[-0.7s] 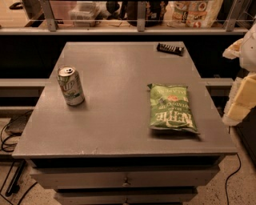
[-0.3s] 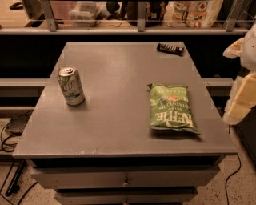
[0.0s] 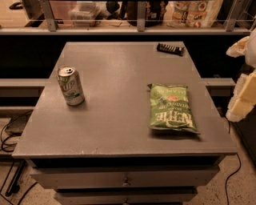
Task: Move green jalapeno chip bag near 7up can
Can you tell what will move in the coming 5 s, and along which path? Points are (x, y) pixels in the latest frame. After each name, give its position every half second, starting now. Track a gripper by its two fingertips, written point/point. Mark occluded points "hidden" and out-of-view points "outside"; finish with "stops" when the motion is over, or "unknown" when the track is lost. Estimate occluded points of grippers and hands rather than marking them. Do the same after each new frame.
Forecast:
green jalapeno chip bag: (172, 108) (172, 108) (172, 108) (172, 108) (172, 108) (172, 107) (172, 104) stops
robot gripper: (227, 53)/(230, 118) (215, 63)/(214, 118) (207, 66)/(204, 118) (196, 68)/(191, 119) (178, 72)/(169, 123) (170, 79)/(162, 119) (164, 88)/(158, 106) (160, 86)/(157, 97) (156, 83)/(156, 87) (161, 78)/(160, 84) (168, 75)/(165, 88)

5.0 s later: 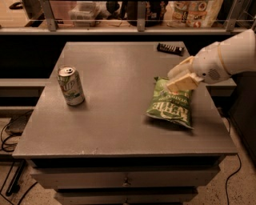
green jalapeno chip bag: (171, 102) (171, 102) (171, 102) (170, 102) (168, 99) (161, 93) (147, 84) (145, 84) (133, 87) (115, 92) (99, 97)
7up can: (71, 86) (71, 86) (71, 86) (71, 86) (71, 86) (71, 86) (71, 86) (71, 86) (71, 86) (71, 86) (65, 87)
robot gripper: (168, 75)/(165, 88) (181, 67)/(170, 103) (184, 70)/(171, 111) (179, 79)/(168, 115) (175, 81)/(166, 110) (169, 77)/(160, 101) (155, 65)/(147, 92) (152, 65)/(145, 92) (140, 68)/(133, 96) (123, 73)/(116, 101) (106, 79)/(99, 105)

